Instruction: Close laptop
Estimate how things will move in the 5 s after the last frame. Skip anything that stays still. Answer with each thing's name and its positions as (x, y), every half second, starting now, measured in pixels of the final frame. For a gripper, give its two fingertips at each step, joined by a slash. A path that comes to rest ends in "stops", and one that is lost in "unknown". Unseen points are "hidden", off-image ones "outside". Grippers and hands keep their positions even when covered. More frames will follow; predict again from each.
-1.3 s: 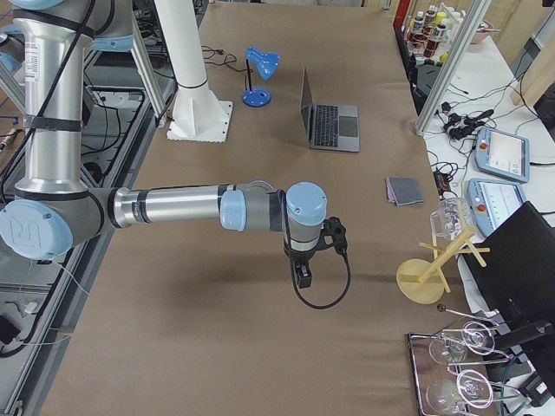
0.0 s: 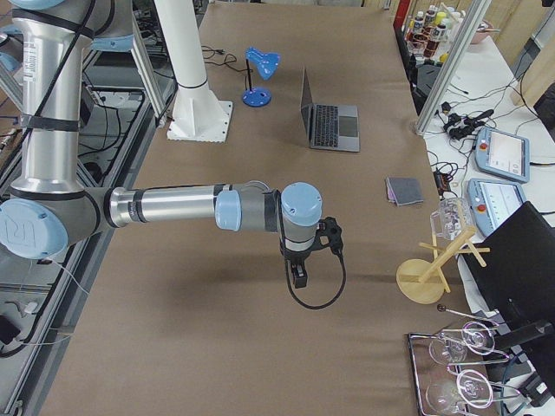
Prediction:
robot's left gripper: outside outside outside outside (300, 11)/(300, 11) (294, 40)/(294, 40) (293, 57)/(293, 57) (295, 66)/(295, 66) (298, 69)/(298, 69) (299, 72)/(299, 72) (306, 74)/(306, 74)
robot's right gripper: (290, 251)/(297, 281) (291, 250)/(298, 280) (292, 248)/(298, 277) (299, 226)/(301, 237) (294, 177)/(294, 177) (283, 135)/(283, 135) (272, 112)/(272, 112) (275, 105)/(275, 105) (282, 101)/(282, 101) (284, 103)/(284, 103) (288, 105)/(288, 105)

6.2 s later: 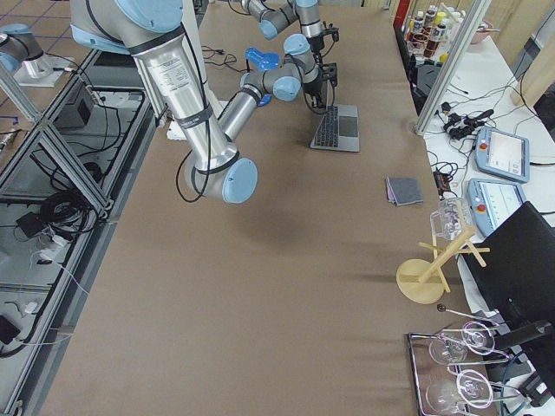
robot's left gripper: (323, 80)/(323, 80) (333, 85)/(333, 85) (340, 95)/(340, 95) (344, 104)/(344, 104) (345, 107)/(345, 107) (345, 103)/(345, 103) (333, 57)/(333, 59) (314, 8)/(313, 13) outside outside outside
robot's right gripper: (324, 107)/(324, 107) (336, 109)/(336, 109) (344, 119)/(344, 119) (344, 130)/(344, 130) (344, 134)/(344, 134) (347, 130)/(347, 130) (350, 150)/(350, 150) (323, 206)/(323, 207) (302, 250)/(304, 270) (297, 259)/(302, 290) (299, 259)/(304, 290)

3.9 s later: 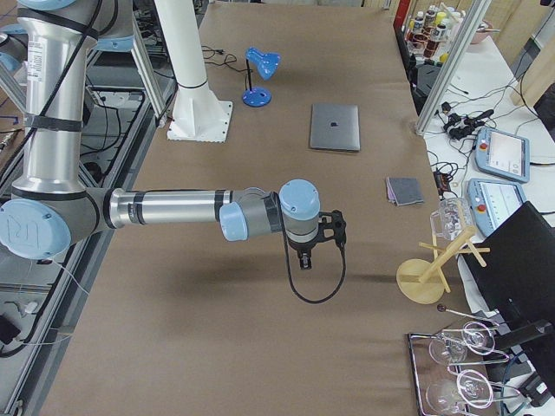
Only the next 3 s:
robot's right gripper: (304, 245)/(306, 262) (297, 259)/(302, 289) (299, 259)/(303, 290) (301, 259)/(305, 289) (301, 259)/(305, 289) (300, 260)/(305, 290) (301, 269)/(306, 300)

